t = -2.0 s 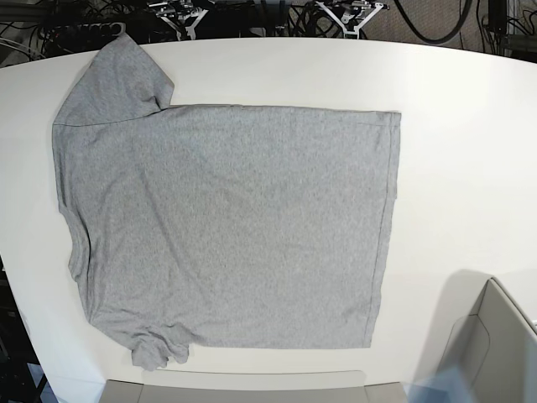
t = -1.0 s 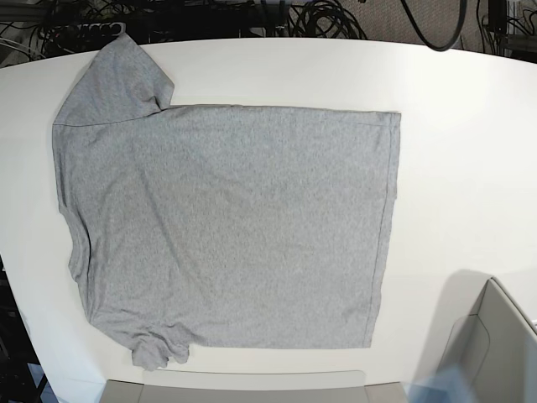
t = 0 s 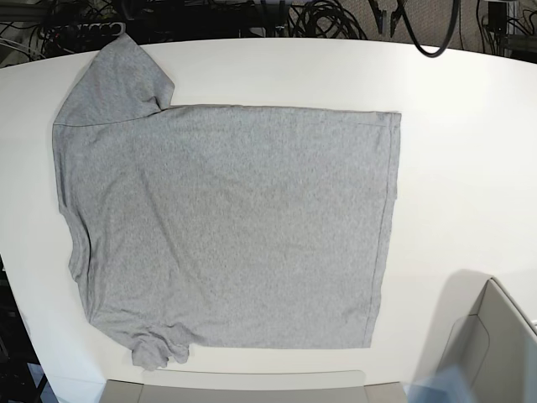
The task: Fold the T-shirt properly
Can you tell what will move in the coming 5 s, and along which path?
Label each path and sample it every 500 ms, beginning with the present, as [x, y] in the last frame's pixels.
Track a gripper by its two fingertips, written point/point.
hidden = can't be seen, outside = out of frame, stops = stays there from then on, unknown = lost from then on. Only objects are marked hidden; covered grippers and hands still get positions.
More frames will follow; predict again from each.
grey T-shirt: [220, 215] [220, 215] [220, 215] [220, 215] [220, 215] [220, 215] [220, 215] [221, 212] [225, 205] [228, 197] [230, 193]
robot's left gripper: [389, 22]/[383, 21] [398, 33]/[380, 31] [394, 66]/[376, 64] [392, 65]/[375, 62] [391, 71]/[373, 69] [368, 105]/[346, 104] [404, 116]/[389, 119] [392, 114]/[379, 117] [372, 117]/[367, 118] [382, 104]/[381, 105] [407, 91]/[406, 91]
robot's right gripper: [129, 19]/[122, 19] [96, 33]/[83, 29] [66, 55]/[57, 47] [99, 75]/[89, 68] [105, 80]/[95, 74] [104, 80]/[95, 74] [105, 76]/[95, 69] [106, 76]/[96, 69] [120, 74]/[117, 72] [115, 59]/[114, 59] [93, 52]/[92, 52]

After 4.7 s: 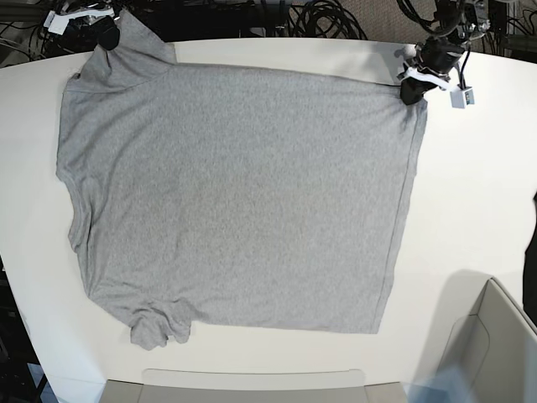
grey T-shirt: [230, 194] [230, 193] [231, 194] [229, 204] [230, 216] [231, 225] [231, 231] [231, 235] stops
robot's left gripper: [399, 97]/[399, 97] [415, 99]/[414, 99] [409, 115]/[408, 115] [415, 141]/[414, 141] [414, 166]/[413, 166] [409, 188]/[408, 188] [397, 204]/[396, 204] [383, 213]/[382, 213] [383, 216]/[376, 216] [395, 222]/[377, 221] [397, 187]/[379, 185]
robot's right gripper: [109, 50]/[108, 49] [91, 59]/[90, 58] [76, 78]/[75, 77] [59, 97]/[58, 97] [81, 134]/[79, 134] [79, 177]/[77, 177] [97, 205]/[96, 205] [84, 231]/[82, 230] [80, 230]/[78, 229] [68, 245]/[53, 236] [67, 161]/[57, 152]

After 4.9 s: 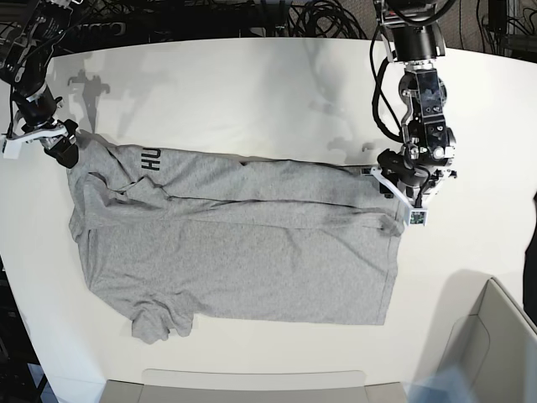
grey T-shirt: [231, 236] [231, 236] [231, 236] [231, 236] [231, 236] [231, 236] [236, 225] [248, 209] [259, 183] [262, 169] [263, 162]
robot's left gripper: [398, 189]/[380, 187] [397, 188]/[379, 186] [397, 187]/[379, 186] [421, 170]/[402, 170] [405, 180]/[387, 179] [395, 178]/[393, 178] [410, 160]/[409, 160] [435, 119]/[434, 119] [446, 82]/[444, 81] [447, 61]/[446, 61] [462, 56]/[447, 54]
robot's right gripper: [70, 165]/[59, 157] [67, 163]/[58, 153] [81, 162]/[71, 153] [78, 160]/[68, 151] [78, 160]/[68, 151] [71, 152]/[69, 151] [63, 157]/[61, 156] [71, 141]/[69, 140] [75, 121]/[72, 121] [73, 111]/[71, 110] [78, 106]/[67, 105]

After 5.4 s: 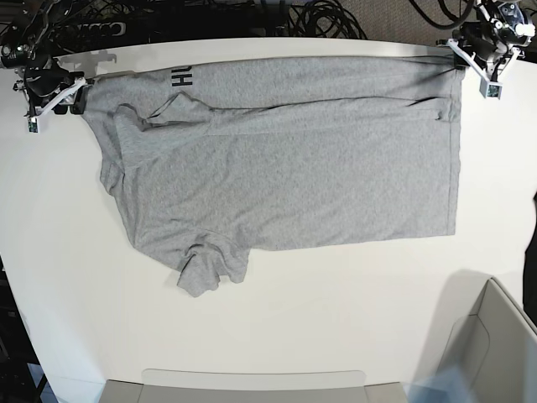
robot's left gripper: [470, 54]/[454, 51] [481, 69]/[461, 63] [497, 78]/[477, 72] [457, 175]/[442, 170] [430, 181]/[415, 175] [430, 179]/[416, 173] [430, 173]/[416, 167] [430, 173]/[416, 167] [431, 193]/[409, 185] [423, 236]/[404, 231] [411, 240]/[393, 237]
robot's right gripper: [78, 112]/[64, 111] [67, 113]/[53, 111] [59, 124]/[43, 123] [113, 206]/[96, 209] [157, 213]/[142, 215] [125, 175]/[110, 176] [119, 246]/[104, 247] [141, 247]/[128, 247] [161, 241]/[148, 243] stops

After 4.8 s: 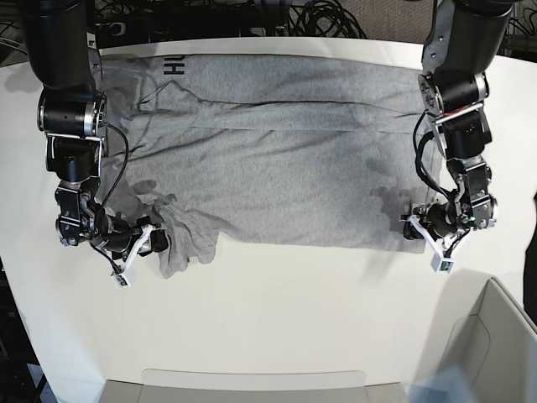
grey T-shirt: [260, 153] [259, 156] [259, 159] [260, 166] [265, 168] [267, 163] [268, 156] [267, 147] [264, 137] [262, 133] [263, 126]
robot's left gripper: [418, 231]/[399, 227] [404, 239]/[390, 238] [404, 238]/[402, 238] [414, 242]/[413, 242] [433, 238]/[431, 237] [440, 209]/[438, 208] [445, 202]/[444, 202] [452, 184]/[450, 183] [455, 168]/[453, 167] [463, 152]/[461, 151] [476, 128]/[474, 127]
robot's right gripper: [163, 241]/[150, 244] [161, 242]/[153, 243] [153, 257]/[152, 257] [149, 292]/[148, 293] [151, 280]/[150, 280] [148, 266]/[147, 266] [132, 255]/[131, 255] [118, 228]/[116, 229] [100, 208]/[99, 209] [97, 188]/[96, 188] [99, 162]/[98, 163]

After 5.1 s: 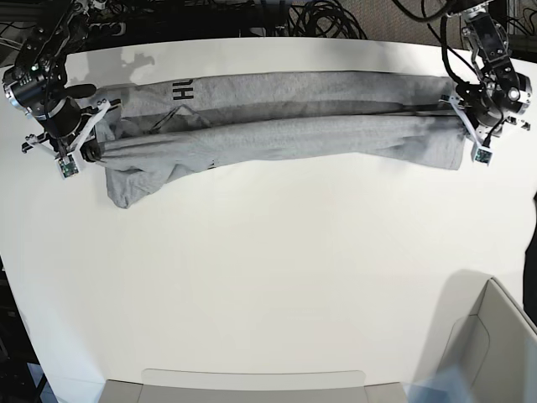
grey T-shirt: [263, 124] [265, 122] [263, 122] [263, 122] [263, 122] [263, 123] [267, 127] [281, 131] [285, 126] [287, 123] [287, 122]
robot's left gripper: [474, 121]/[472, 120] [463, 109]/[461, 108] [474, 108]/[457, 102] [505, 107]/[481, 104] [476, 103]/[453, 100] [455, 104]/[434, 102] [423, 108]/[421, 108] [467, 107]/[466, 107] [488, 107]/[487, 107] [484, 110]/[482, 110] [497, 94]/[476, 94]
robot's right gripper: [92, 158]/[91, 158] [93, 134]/[91, 134] [95, 124]/[86, 127] [98, 129]/[81, 133] [97, 126]/[81, 131] [100, 126]/[84, 131] [103, 125]/[87, 130] [102, 128]/[86, 134] [102, 129]/[86, 134] [102, 129]/[86, 134] [112, 128]/[97, 134]

